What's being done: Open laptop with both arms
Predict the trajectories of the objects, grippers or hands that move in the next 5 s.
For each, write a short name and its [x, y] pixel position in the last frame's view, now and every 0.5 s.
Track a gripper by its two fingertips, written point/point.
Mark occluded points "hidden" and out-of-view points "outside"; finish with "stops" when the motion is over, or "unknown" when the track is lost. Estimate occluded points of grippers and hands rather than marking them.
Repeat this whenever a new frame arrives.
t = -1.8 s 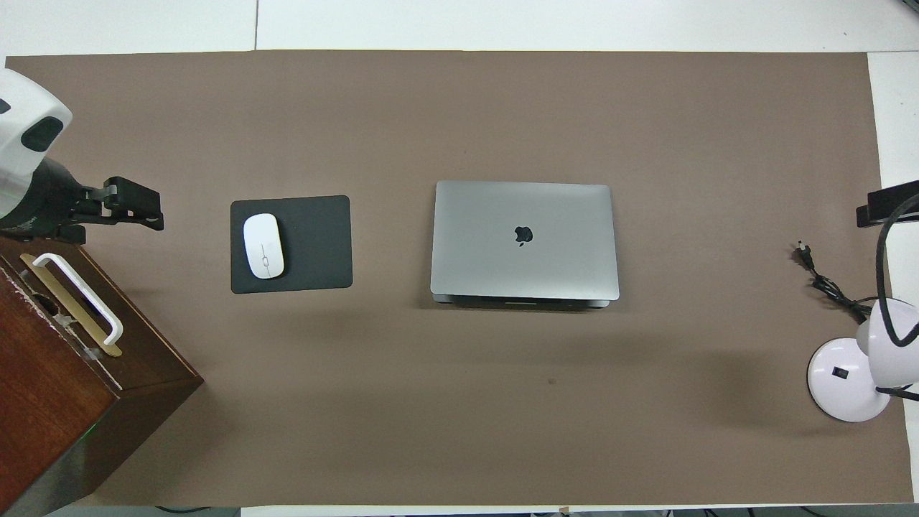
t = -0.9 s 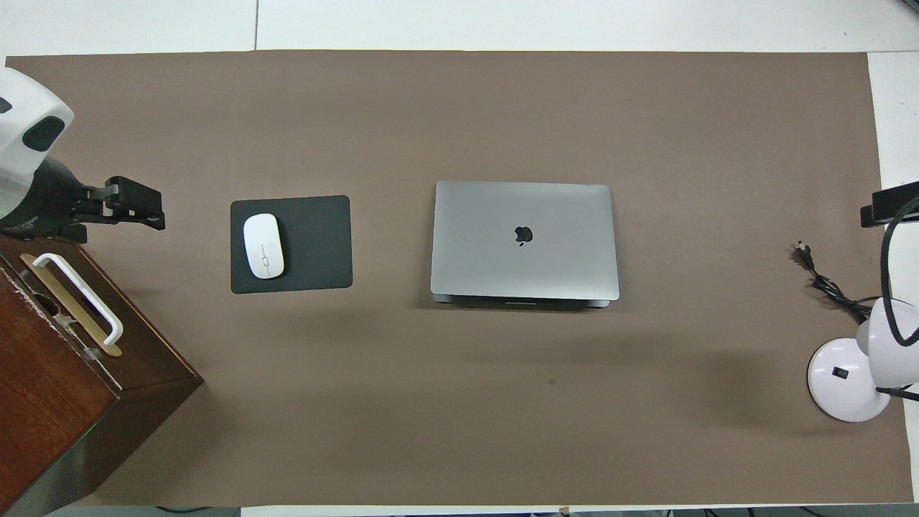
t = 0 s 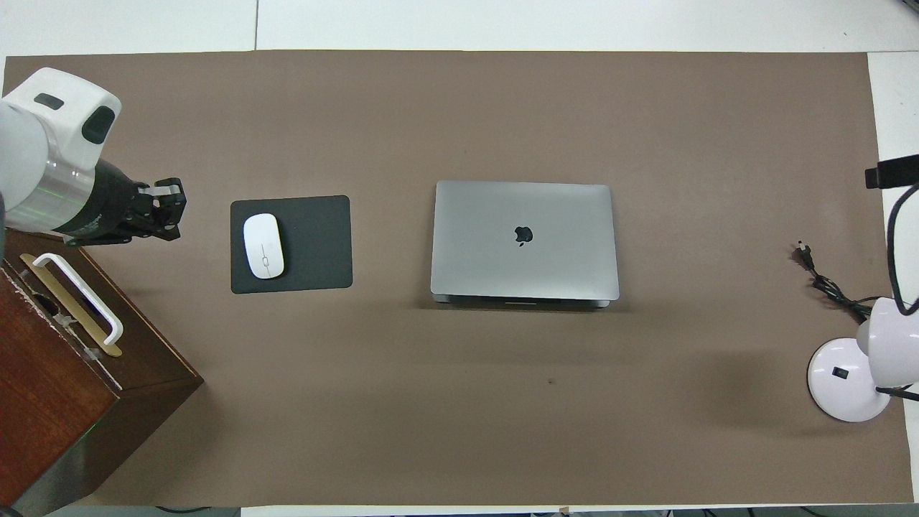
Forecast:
robot's left gripper: [175, 228]/[167, 231] [223, 243]/[222, 243] [295, 241]/[295, 241] [330, 256]/[330, 256] [383, 277]/[383, 277] [407, 291]/[407, 291] [428, 294]/[429, 294] [434, 290]/[434, 290] [443, 285]/[443, 285] stops
robot's right gripper: outside/[875, 178] [829, 120]/[767, 110] [716, 100]/[674, 65] [628, 123]/[604, 73] [604, 163]/[589, 111] [568, 210]/[557, 161] [542, 263]/[534, 216] [539, 297]/[529, 252] [536, 320]/[524, 276] stops

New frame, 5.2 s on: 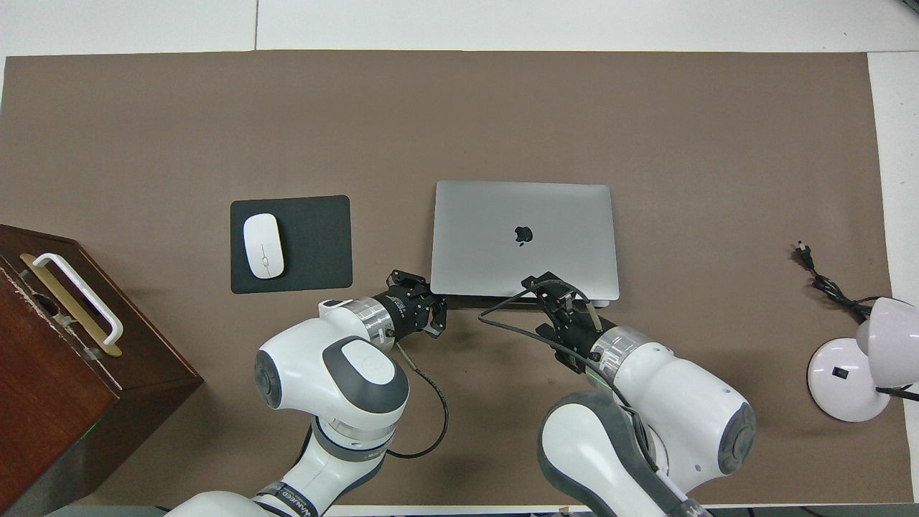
silver laptop: [526, 244] [526, 244] [526, 244] [526, 244] [526, 244] [526, 244] [526, 243] [524, 243] [524, 232] [526, 221] [527, 212]
robot's right gripper: [539, 325]/[526, 282] [544, 318]/[532, 275] [557, 303]/[544, 260] [557, 297]/[544, 254] [555, 287]/[542, 244] [547, 271]/[534, 227] [547, 235]/[538, 188] [560, 203]/[554, 153] [574, 170]/[572, 116] [581, 147]/[581, 91] [584, 130]/[584, 73]

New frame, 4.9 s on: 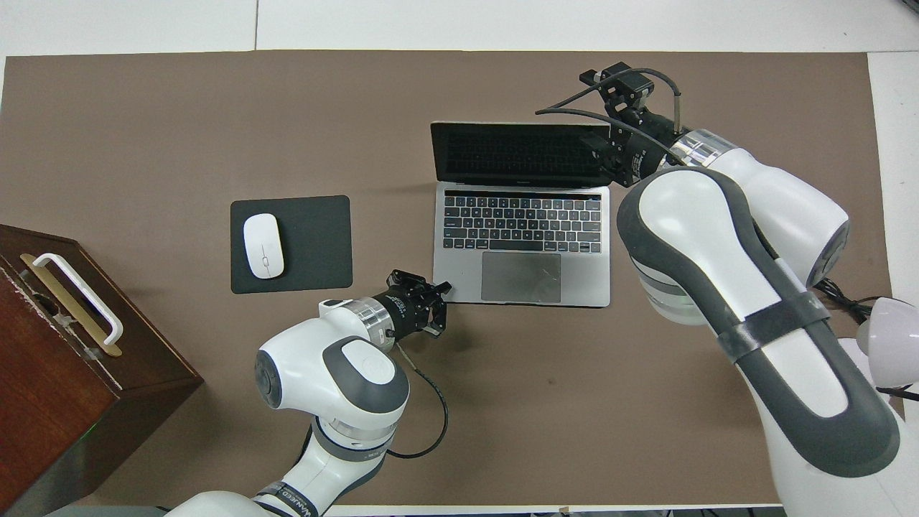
robot's left gripper: [445, 284]/[446, 284] [445, 284]/[446, 284] [446, 284]/[446, 285] [445, 284]/[446, 284] [434, 263]/[434, 263] [413, 228]/[414, 228] [388, 188]/[388, 188] [358, 180]/[358, 181] [324, 195]/[323, 196] [250, 220]/[250, 220] [195, 236]/[194, 237]
robot's right gripper: [584, 132]/[584, 75] [585, 118]/[585, 61] [584, 111]/[583, 53] [564, 136]/[569, 72] [552, 154]/[556, 85] [665, 152]/[649, 85] [786, 180]/[733, 157] [889, 216]/[815, 218] [877, 219]/[800, 226] [874, 205]/[797, 209] [888, 222]/[811, 223]

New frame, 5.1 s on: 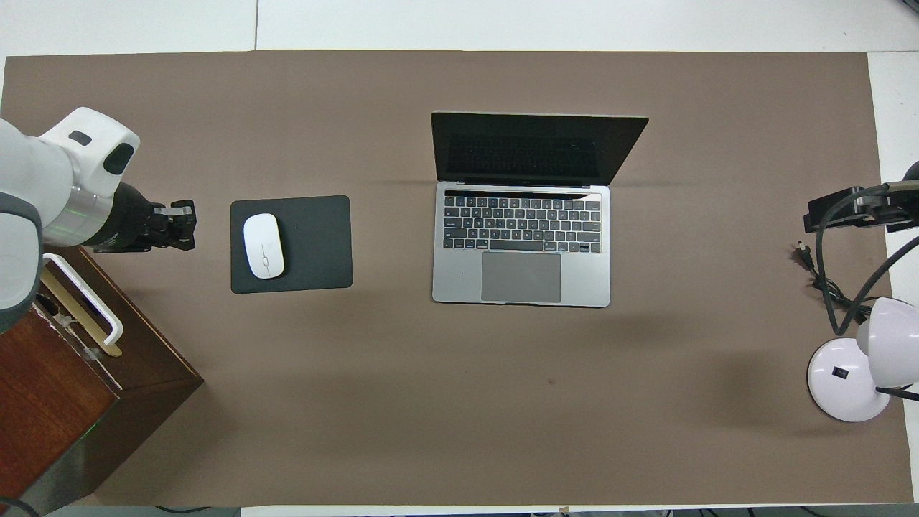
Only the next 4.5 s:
robot's left gripper: [189, 240]/[188, 241] [164, 259]/[164, 259] [169, 249]/[118, 255] [170, 240]/[101, 246] [168, 242]/[98, 247] [162, 233]/[91, 237] stops

